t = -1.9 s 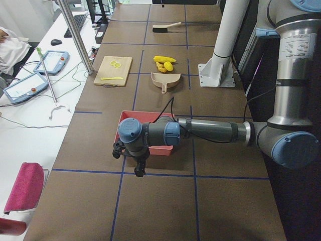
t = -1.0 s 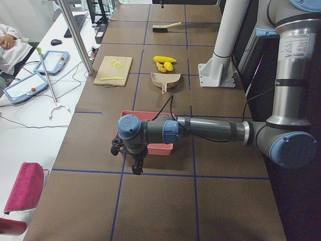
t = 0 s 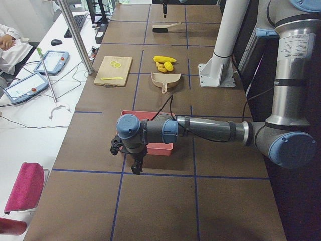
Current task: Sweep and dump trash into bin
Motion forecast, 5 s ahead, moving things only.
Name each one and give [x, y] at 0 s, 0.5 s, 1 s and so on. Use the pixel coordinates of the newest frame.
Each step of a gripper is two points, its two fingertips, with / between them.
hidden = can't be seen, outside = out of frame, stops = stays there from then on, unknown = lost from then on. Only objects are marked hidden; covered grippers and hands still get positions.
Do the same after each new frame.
robot's left gripper: [141, 171]/[146, 153] [144, 175]/[149, 157] [146, 176]/[150, 158] [145, 175]/[149, 157] [145, 175]/[149, 157] [143, 173]/[148, 156] [128, 164]/[136, 149] [118, 150]/[128, 136] [117, 125]/[130, 115] [132, 92]/[146, 87] [150, 82]/[163, 79]
robot's right gripper: [164, 18]/[164, 13] [167, 23]/[166, 19] [168, 26]/[168, 22] [170, 29]/[170, 25] [170, 30]/[170, 26] [171, 29]/[171, 28] [169, 30]/[169, 29] stops

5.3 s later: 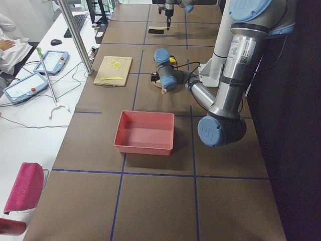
wooden hand brush with black bristles: [160, 29] [160, 29] [160, 29] [160, 29] [160, 29] [160, 29] [160, 29] [161, 31] [163, 35] [164, 40] [166, 45]
robot's left gripper: [157, 82]/[169, 81] [162, 84]/[175, 83] [162, 86]/[174, 85] [161, 89]/[173, 88] [163, 88]/[172, 87] [164, 86]/[168, 86] [161, 87]/[165, 87] stops
robot's right gripper: [167, 30]/[167, 29] [167, 30]/[167, 29] [167, 30]/[167, 29] [168, 31]/[167, 29] [168, 31]/[167, 29] [168, 31]/[167, 29] [168, 31]/[167, 29] [168, 31]/[167, 29] [168, 33]/[168, 32] [170, 39]/[171, 38] [175, 47]/[175, 46]

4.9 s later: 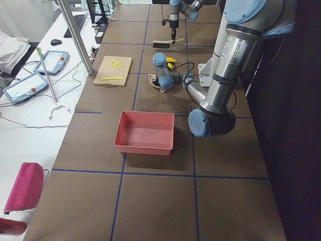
wooden hand brush with black bristles: [166, 44] [168, 48] [171, 53] [173, 57] [174, 61] [174, 64] [174, 67] [174, 69] stops
yellow corn cob: [165, 59] [165, 60] [165, 61] [164, 63] [163, 66] [163, 69] [162, 72] [161, 74] [160, 76] stops
tan ginger root: hidden hidden hidden hidden [156, 69] [154, 71] [153, 73] [155, 76] [156, 78] stops
robot's right gripper: [173, 44]/[173, 43] [178, 51]/[178, 50] [179, 56]/[179, 55] [180, 59]/[180, 58] [180, 62]/[180, 60] [180, 64]/[180, 63] [180, 67]/[180, 66] [179, 71]/[179, 70] stops

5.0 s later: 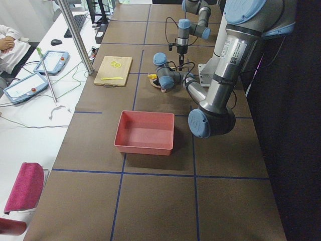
wooden hand brush with black bristles: [174, 70] [173, 68] [172, 63] [170, 61] [169, 60] stops
beige dustpan: [163, 81] [163, 81] [163, 80] [159, 76] [153, 72] [146, 71] [135, 79] [127, 91] [121, 104] [115, 117] [119, 128]
yellow corn cob: [160, 76] [160, 76] [159, 75] [155, 71] [149, 67] [142, 65] [131, 74] [124, 86] [119, 98] [114, 110] [117, 121]
tan ginger root: [156, 79] [156, 78] [156, 77] [152, 74] [146, 69] [139, 69] [128, 77] [121, 90] [114, 103] [108, 116] [110, 125]
robot's left gripper: [162, 87]/[166, 87] [162, 87]/[166, 86] [162, 86]/[166, 85] [163, 81]/[167, 81] [157, 76]/[162, 76] [147, 77]/[152, 77] [139, 86]/[144, 85] [134, 99]/[139, 97] [125, 120]/[131, 119] [121, 128]/[127, 126] [122, 137]/[129, 135]
robot's right gripper: [180, 71]/[180, 70] [179, 69]/[179, 68] [179, 64]/[179, 63] [175, 60]/[175, 59] stops

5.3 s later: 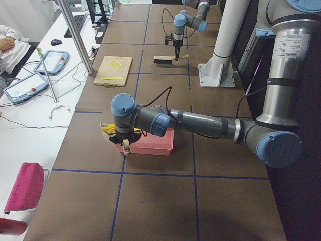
beige dustpan: [121, 135] [121, 138] [121, 141] [121, 143] [117, 132] [120, 117] [128, 101] [136, 89] [145, 86] [154, 83] [161, 81]
yellow corn cob: [119, 128] [126, 127] [133, 125] [140, 124] [141, 123] stops
tan ginger root: [111, 131] [120, 131] [128, 131] [136, 131] stops
yellow toy potato: [134, 131] [139, 132] [144, 132] [149, 133] [154, 133] stops
robot's left gripper: [123, 145]/[129, 144] [121, 151]/[128, 152] [118, 153]/[125, 154] [117, 153]/[124, 154] [119, 143]/[126, 143] [122, 126]/[128, 124] [129, 106]/[135, 105] [141, 95]/[146, 93] [153, 93]/[157, 92] [158, 89]/[162, 89] [159, 88]/[163, 88]

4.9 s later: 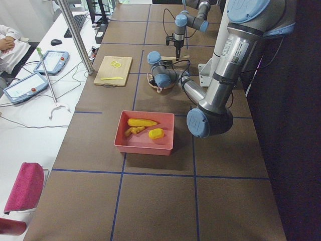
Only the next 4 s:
robot's left gripper: [159, 88]/[163, 88] [159, 88]/[163, 88] [158, 87]/[163, 87] [154, 84]/[166, 83] [150, 78]/[162, 76] [133, 84]/[146, 80] [118, 97]/[131, 91] [123, 133]/[131, 119] [142, 162]/[145, 145]

